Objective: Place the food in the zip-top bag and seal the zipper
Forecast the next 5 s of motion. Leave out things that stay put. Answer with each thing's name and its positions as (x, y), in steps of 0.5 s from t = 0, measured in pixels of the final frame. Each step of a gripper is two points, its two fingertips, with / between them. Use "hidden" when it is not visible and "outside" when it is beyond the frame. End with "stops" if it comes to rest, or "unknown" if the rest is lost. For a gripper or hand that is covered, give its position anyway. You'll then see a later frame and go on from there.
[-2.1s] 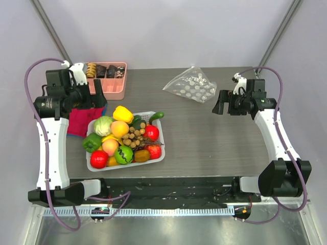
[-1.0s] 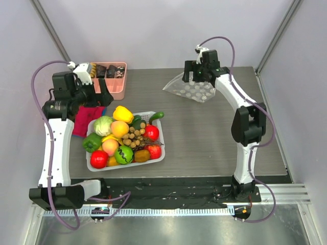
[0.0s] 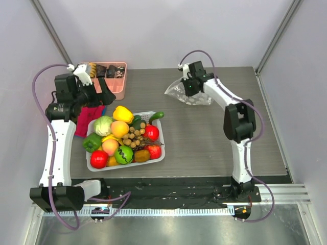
clear polka-dot zip-top bag: (190, 92) (193, 78) (189, 91) (187, 95) (185, 99) (179, 103) (179, 115) (188, 113) (187, 113) (186, 118) (185, 129)
robot's left gripper: (98, 99)/(115, 96) (116, 80)/(126, 74) (158, 93)/(162, 85) (168, 94)/(170, 87) (177, 99)/(178, 94) (168, 102)/(169, 102) (178, 111)/(178, 111) (184, 111)/(184, 111) (183, 111)/(184, 111) (166, 112)/(166, 112) (149, 109)/(163, 116)
robot's right gripper: (187, 94)/(187, 94) (196, 82)/(196, 82) (198, 105)/(198, 105) (198, 107)/(198, 107) (197, 110)/(197, 110) (198, 122)/(206, 113) (186, 106)/(198, 100) (181, 109)/(193, 107) (192, 109)/(195, 108) (204, 119)/(204, 119) (200, 124)/(200, 124)

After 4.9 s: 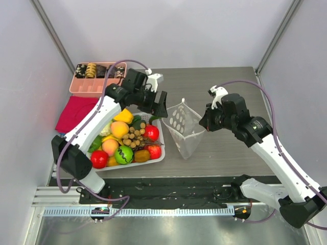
clear polka-dot zip-top bag: (184, 128) (189, 132) (194, 118) (194, 121) (193, 122) (193, 123) (193, 124) (194, 126) (190, 125) (175, 128) (177, 133)
yellow bell pepper: (123, 115) (123, 115) (123, 115) (123, 115) (123, 115) (123, 115) (125, 115) (128, 113) (141, 84) (170, 94) (172, 116)
robot's left gripper: (155, 111)/(168, 116) (115, 104)/(131, 110) (108, 106)/(126, 109) (113, 107)/(130, 109) (107, 104)/(126, 103) (110, 113)/(127, 105) (116, 118)/(132, 110) (119, 115)/(134, 108) (131, 82)/(147, 77) (161, 88)/(178, 89) (164, 110)/(180, 115)
robot's right gripper: (201, 122)/(201, 122) (199, 124)/(199, 124) (200, 112)/(200, 112) (199, 114)/(199, 114) (199, 115)/(199, 115) (198, 117)/(198, 117) (198, 118)/(198, 118) (197, 119)/(197, 119) (190, 119)/(190, 119) (178, 114)/(178, 114) (183, 120)/(183, 120)

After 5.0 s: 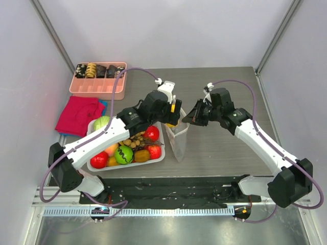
clear polka-dot zip-top bag: (177, 133) (180, 131) (183, 129) stops
yellow bell pepper: (172, 116) (179, 135) stops
yellow-orange peach: hidden hidden (120, 129) (120, 129) (120, 129) (119, 129) (119, 128) (121, 127) (121, 121) (148, 115) (181, 117)
robot's left gripper: (163, 110)/(179, 115) (160, 100)/(177, 110) (116, 96)/(127, 112) (121, 111)/(121, 130) (126, 111)/(121, 129) (125, 108)/(120, 126) (122, 113)/(117, 131) (125, 119)/(121, 136) (125, 114)/(122, 129) (140, 102)/(140, 120) (182, 106)/(188, 120)
robot's right gripper: (184, 121)/(184, 121) (188, 121)/(188, 121) (191, 121)/(191, 121) (191, 123)/(191, 123) (190, 125)/(190, 125) (190, 126)/(190, 126) (190, 126)/(190, 126) (190, 126)/(190, 126) (190, 126)/(190, 126) (190, 126)/(190, 126) (189, 123)/(189, 123)

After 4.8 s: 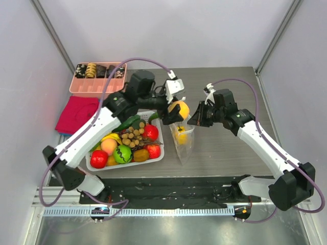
clear polka-dot zip-top bag: (182, 131) (185, 133) (188, 134) stops
yellow-orange peach: (179, 110) (185, 132) (191, 152) stops
robot's left gripper: (178, 103)/(183, 118) (181, 123)/(188, 136) (168, 112)/(177, 126) (97, 112)/(115, 125) (93, 130)/(106, 146) (90, 141)/(102, 158) (91, 145)/(102, 163) (91, 145)/(101, 162) (91, 145)/(101, 162) (86, 130)/(105, 142) (82, 130)/(102, 135)
robot's right gripper: (189, 123)/(189, 123) (191, 122)/(191, 122) (194, 125)/(194, 125) (195, 125)/(195, 125) (195, 127)/(195, 127) (195, 128)/(195, 128) stops

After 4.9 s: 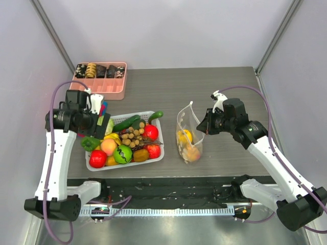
green bell pepper: (90, 142) (90, 142) (90, 143) (89, 142) (98, 107) (148, 103) (183, 115) (187, 128) (189, 138) stops
robot's left gripper: (83, 130)/(103, 135) (80, 135)/(99, 138) (82, 141)/(100, 143) (83, 142)/(97, 145) (72, 116)/(89, 120) (150, 104)/(160, 113) (181, 112)/(191, 119) (170, 124)/(183, 133) (133, 112)/(146, 128) (113, 134)/(122, 154) (115, 143)/(120, 163)

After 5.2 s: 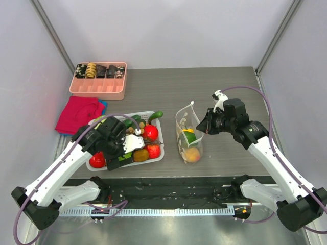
small striped watermelon: (123, 154) (123, 155) (123, 155) (124, 156) (125, 154) (119, 154) (141, 132) (189, 116) (189, 123) stops
robot's left gripper: (114, 147)/(119, 166) (112, 151)/(117, 170) (114, 149)/(119, 169) (119, 148)/(123, 168) (121, 146)/(125, 165) (115, 146)/(119, 164) (134, 116)/(141, 135) (183, 109)/(193, 124) (175, 100)/(187, 116) (108, 108)/(126, 120) (89, 122)/(109, 127)

